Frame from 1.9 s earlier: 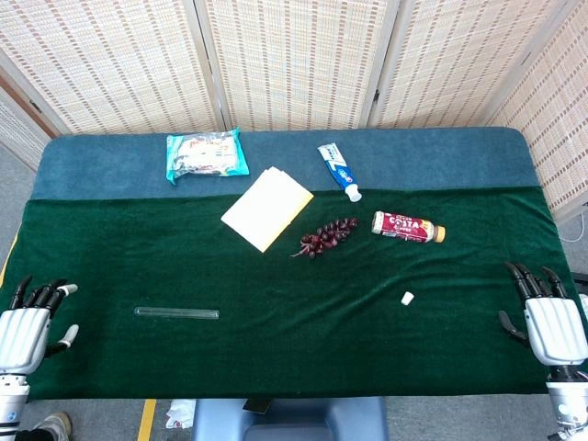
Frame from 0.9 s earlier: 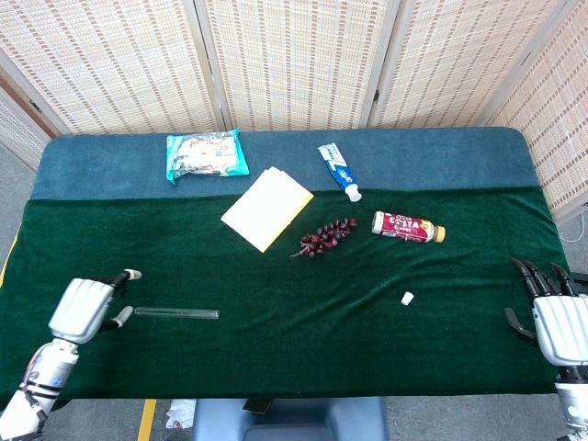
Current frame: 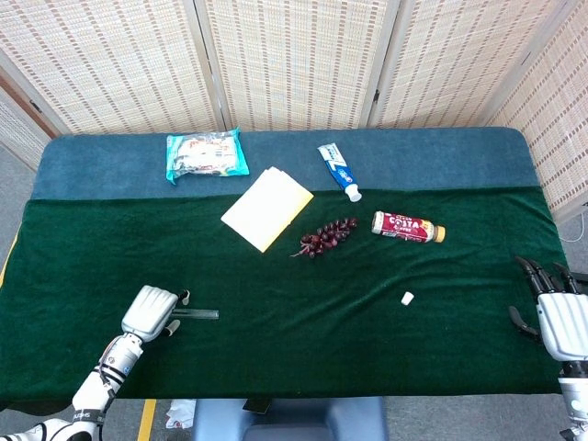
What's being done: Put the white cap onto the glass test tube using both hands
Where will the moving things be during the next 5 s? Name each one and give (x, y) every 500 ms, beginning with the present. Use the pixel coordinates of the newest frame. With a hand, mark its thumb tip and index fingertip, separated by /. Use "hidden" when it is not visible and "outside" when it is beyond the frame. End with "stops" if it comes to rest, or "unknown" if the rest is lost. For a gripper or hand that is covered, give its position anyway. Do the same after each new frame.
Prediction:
right robot hand: (512, 308)/(516, 257) (513, 308)/(518, 257) (513, 307)/(519, 257) (512, 307)/(518, 258) (501, 308)/(501, 264) (468, 306)/(456, 276) (439, 305)/(423, 285) (427, 313)/(410, 294) (427, 324)/(407, 304) (428, 316)/(411, 295) (435, 305)/(421, 287)

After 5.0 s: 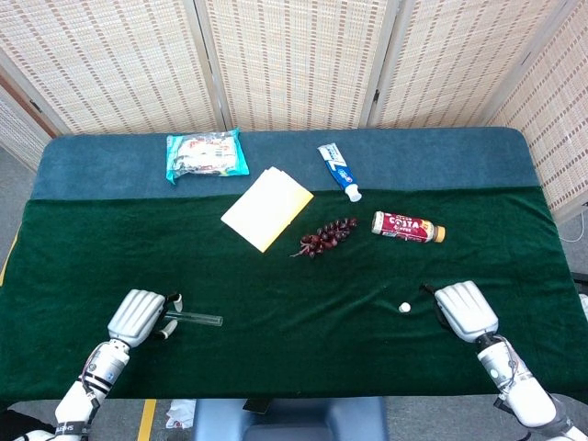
glass test tube: (177, 316) (175, 318) (175, 318) (174, 318) (173, 318) (171, 318) (171, 319) (169, 318) (177, 309) (201, 302) (227, 305)
small white cap: (404, 308) (404, 308) (404, 308) (404, 308) (404, 308) (404, 308) (404, 308) (404, 307) (382, 301) (329, 298) (292, 300)
left robot hand: (175, 322)/(179, 310) (174, 323)/(177, 312) (173, 323)/(176, 312) (172, 323)/(176, 312) (171, 323)/(175, 312) (171, 324)/(174, 313) (170, 324)/(173, 313) (168, 324)/(172, 313) (178, 315)/(181, 303) (203, 308)/(207, 295) (229, 312)/(232, 299)
right robot hand: (435, 305)/(421, 287) (405, 332)/(416, 294) (411, 330)/(418, 289) (411, 319)/(408, 290) (410, 313)/(401, 292) (408, 314)/(398, 295) (408, 313)/(398, 297) (407, 313)/(398, 298) (386, 307)/(379, 293) (336, 304)/(325, 288) (299, 305)/(289, 290)

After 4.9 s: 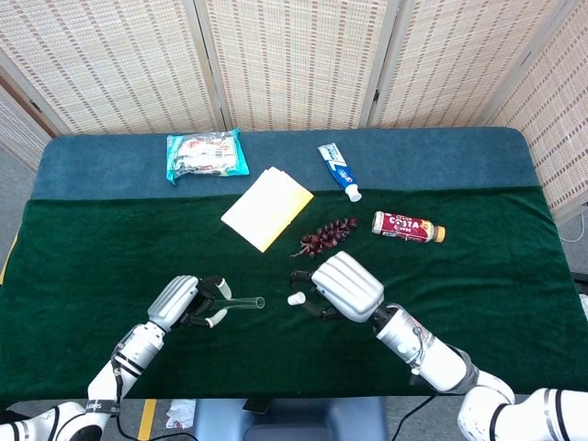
glass test tube: (224, 304) (241, 311) (240, 310) (240, 310) (240, 310) (238, 310) (236, 309) (234, 308) (227, 301) (222, 295) (221, 295)
small white cap: (296, 299) (277, 304) (278, 304) (280, 304) (278, 305) (274, 304) (272, 303) (272, 304) (268, 309) (263, 302) (261, 302)
left robot hand: (225, 311)/(229, 298) (243, 318)/(246, 304) (242, 317)/(245, 304) (242, 317)/(245, 304) (242, 317)/(246, 304) (243, 316)/(246, 303) (241, 315)/(244, 303) (238, 313)/(241, 301) (226, 307)/(229, 296) (222, 301)/(224, 290) (216, 300)/(221, 270)
right robot hand: (303, 304)/(293, 289) (283, 310)/(274, 294) (285, 310)/(277, 294) (287, 310)/(277, 294) (284, 310)/(274, 294) (280, 310)/(270, 294) (279, 308)/(269, 293) (281, 305)/(267, 285) (298, 291)/(269, 256) (341, 280)/(316, 243) (375, 276)/(355, 236)

